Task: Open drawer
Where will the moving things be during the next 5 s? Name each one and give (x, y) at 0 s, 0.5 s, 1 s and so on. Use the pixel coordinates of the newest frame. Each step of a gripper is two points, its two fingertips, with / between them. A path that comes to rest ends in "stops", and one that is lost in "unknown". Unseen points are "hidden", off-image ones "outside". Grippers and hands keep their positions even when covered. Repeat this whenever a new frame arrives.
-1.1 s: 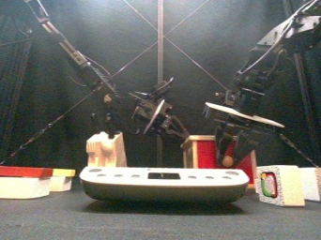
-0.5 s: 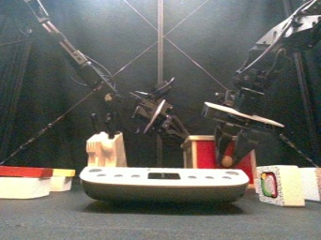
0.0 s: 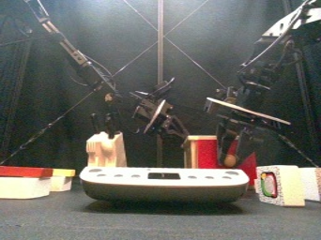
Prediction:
red wooden drawer with round knob: (224, 161) (228, 159) (233, 156) (241, 153) stops
left gripper: (187, 139)/(189, 136) (186, 139)/(189, 136) (187, 138)/(189, 136) (188, 138)/(191, 135) (188, 138)/(191, 135) (188, 138)/(191, 136) (186, 139)/(188, 137) (177, 113)/(179, 111) stops
right gripper: (221, 164)/(236, 165) (225, 160)/(241, 163) (229, 156)/(245, 160) (242, 152)/(260, 155) (244, 152)/(262, 155) (234, 137)/(258, 144) (231, 123)/(253, 132) (255, 127)/(281, 133) (271, 156)/(295, 157) (264, 173)/(289, 170) (266, 177)/(292, 174)

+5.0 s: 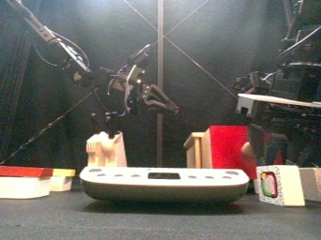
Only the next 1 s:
right gripper: (266, 177)/(292, 174) (267, 182)/(285, 179) (268, 184)/(285, 181)

